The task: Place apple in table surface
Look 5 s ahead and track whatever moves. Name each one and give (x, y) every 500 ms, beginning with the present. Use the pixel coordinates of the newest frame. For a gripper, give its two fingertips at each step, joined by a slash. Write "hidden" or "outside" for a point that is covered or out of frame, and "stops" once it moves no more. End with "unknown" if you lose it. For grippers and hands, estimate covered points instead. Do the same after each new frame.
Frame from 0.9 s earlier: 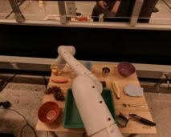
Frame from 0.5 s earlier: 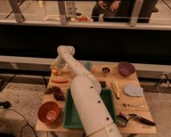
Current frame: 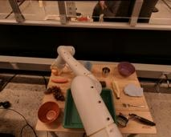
small red-yellow apple: (55, 72) (56, 68) (57, 66) (57, 65) (56, 65) (55, 67) (54, 69) (54, 70) (54, 71) (55, 72) (55, 72)
robot's right gripper: (58, 73)/(51, 69) (59, 70)/(52, 66) (60, 68)/(53, 63) (59, 67)/(52, 62) (58, 67)/(51, 62) (57, 69)/(51, 64) (57, 70)/(50, 66) (56, 72)/(49, 68) (56, 73)/(49, 69) (57, 73)/(50, 68) (58, 73)/(51, 68)

